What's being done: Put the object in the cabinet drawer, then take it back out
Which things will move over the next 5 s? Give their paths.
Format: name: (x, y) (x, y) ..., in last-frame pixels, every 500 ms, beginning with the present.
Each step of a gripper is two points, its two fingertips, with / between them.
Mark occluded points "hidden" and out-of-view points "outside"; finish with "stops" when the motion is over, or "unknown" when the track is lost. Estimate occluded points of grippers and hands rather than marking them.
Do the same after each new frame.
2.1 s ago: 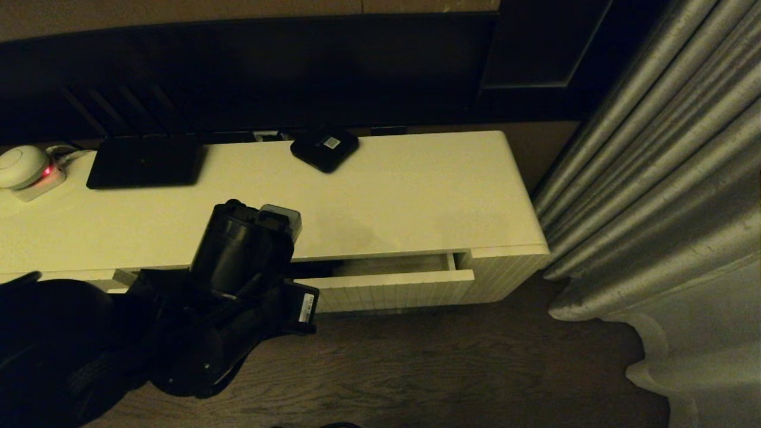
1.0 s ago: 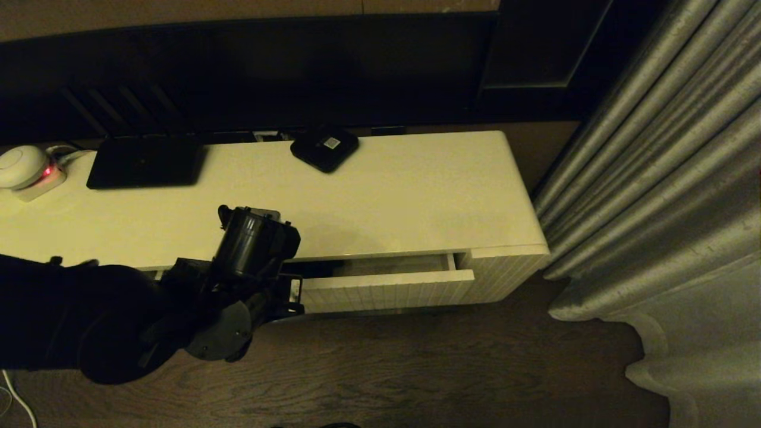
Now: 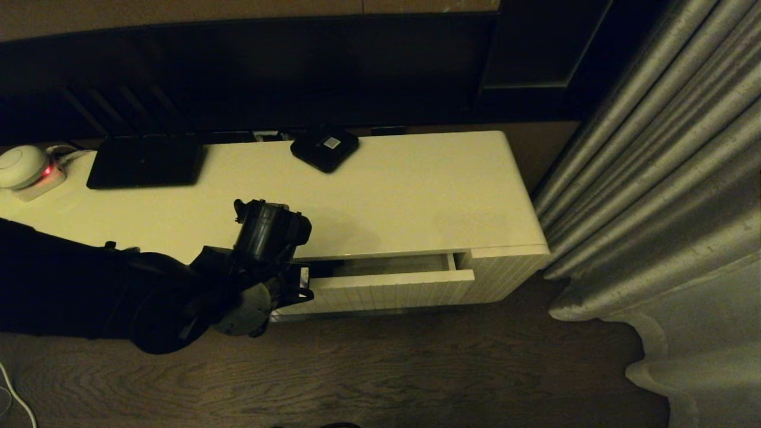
white cabinet drawer: (304, 250) (304, 260) (302, 280) (301, 292) (301, 294) (299, 307) (297, 327) (296, 339) stops
black folding umbrella: (282, 252) (281, 262) (279, 281) (277, 293) (277, 295) (275, 307) (274, 327) (272, 337) stops
robot's left gripper: (275, 270)/(276, 270) (280, 283)/(281, 283) (277, 305)/(278, 305) (267, 325)/(268, 325) (268, 337)/(270, 337) (268, 354)/(269, 354) (259, 381)/(260, 382) (252, 402)/(253, 402) (262, 397)/(264, 397) (278, 346)/(279, 346) (263, 326)/(264, 327)

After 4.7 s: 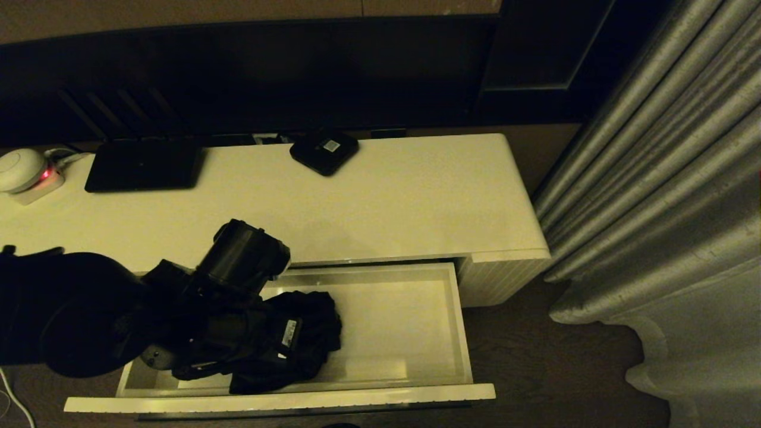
robot's left gripper: (274, 335)/(275, 335) (257, 325)/(258, 326) (259, 353)/(259, 354) (262, 370)/(261, 375) (261, 342)/(252, 395) (270, 333)/(258, 402) (279, 331)/(267, 403) (274, 326)/(260, 403) (273, 309)/(261, 384) (289, 299)/(283, 367) (295, 306)/(289, 372)

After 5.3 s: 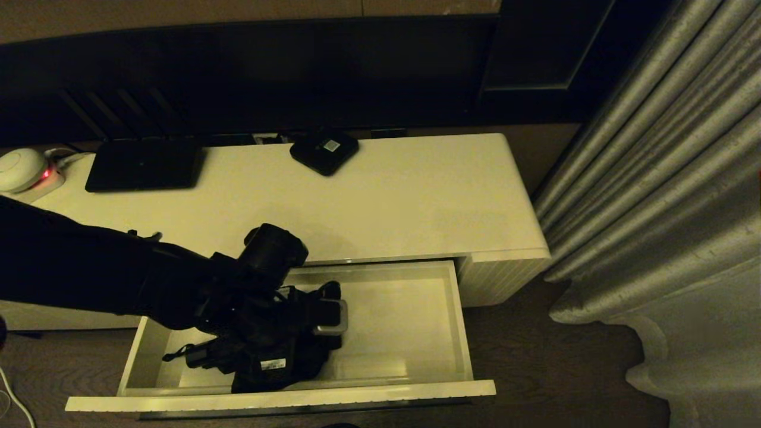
black folding umbrella: (271, 341) (271, 341) (270, 343) (267, 344) (263, 342) (259, 340) (236, 335) (200, 318) (206, 284) (250, 245) (268, 220)
robot's left gripper: (297, 309)/(292, 374) (299, 315)/(294, 380) (299, 330)/(296, 367) (296, 349)/(296, 351) (293, 345)/(293, 346) (281, 329)/(281, 331) (256, 323)/(256, 324) (205, 309)/(205, 311) (183, 248)/(182, 249) (238, 209)/(238, 210) (283, 202)/(283, 204)

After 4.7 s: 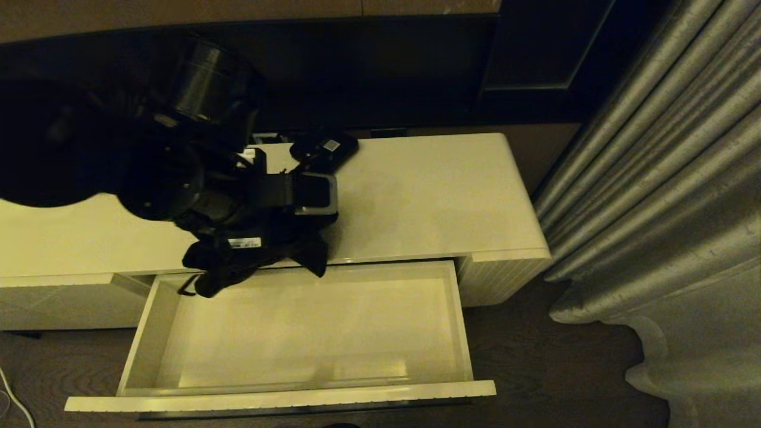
black folding umbrella: (264, 232) (270, 214) (277, 196) (284, 189) (291, 188) stops
robot's left gripper: (261, 205)/(261, 206) (288, 199)/(288, 201) (284, 173)/(284, 174) (279, 146)/(278, 147) (291, 151)/(285, 168) (294, 120)/(294, 171) (227, 72)/(249, 150) (163, 103)/(216, 150) (147, 286)/(148, 287) outside outside

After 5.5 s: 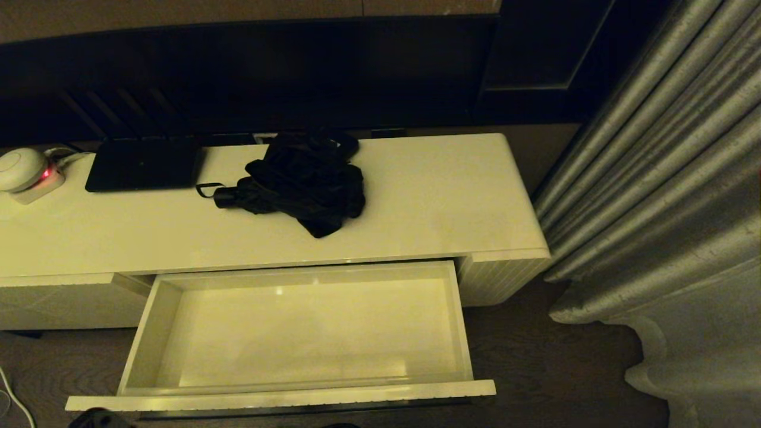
white cabinet drawer: (295, 340) (295, 340) (296, 338) (298, 329) (300, 300) (302, 283) (302, 276) (303, 265) (304, 251) (305, 242) (306, 240)
robot's left gripper: outside outside outside (287, 394)/(287, 395) (282, 359)/(283, 360) (281, 341)/(282, 341) (287, 334)/(288, 334) (286, 319)/(287, 319) (280, 305)/(281, 305) (277, 293)/(278, 294) (271, 290)/(272, 291)

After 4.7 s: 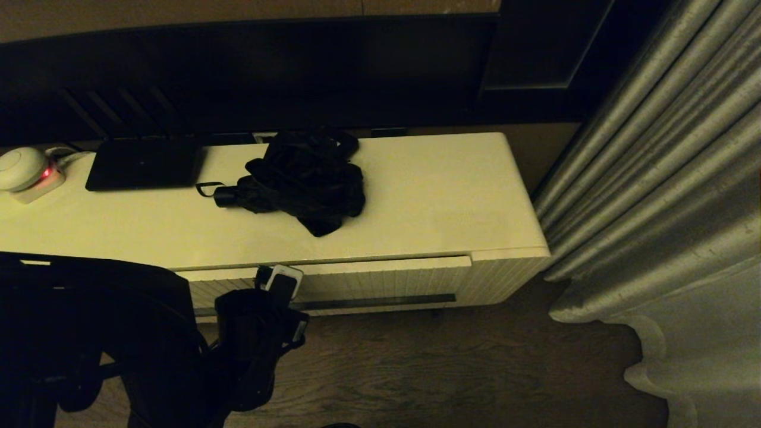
robot's left gripper: (276, 292)/(277, 292) (257, 293)/(258, 293) (199, 290)/(201, 290) (110, 297)/(112, 297) outside outside outside outside outside stops

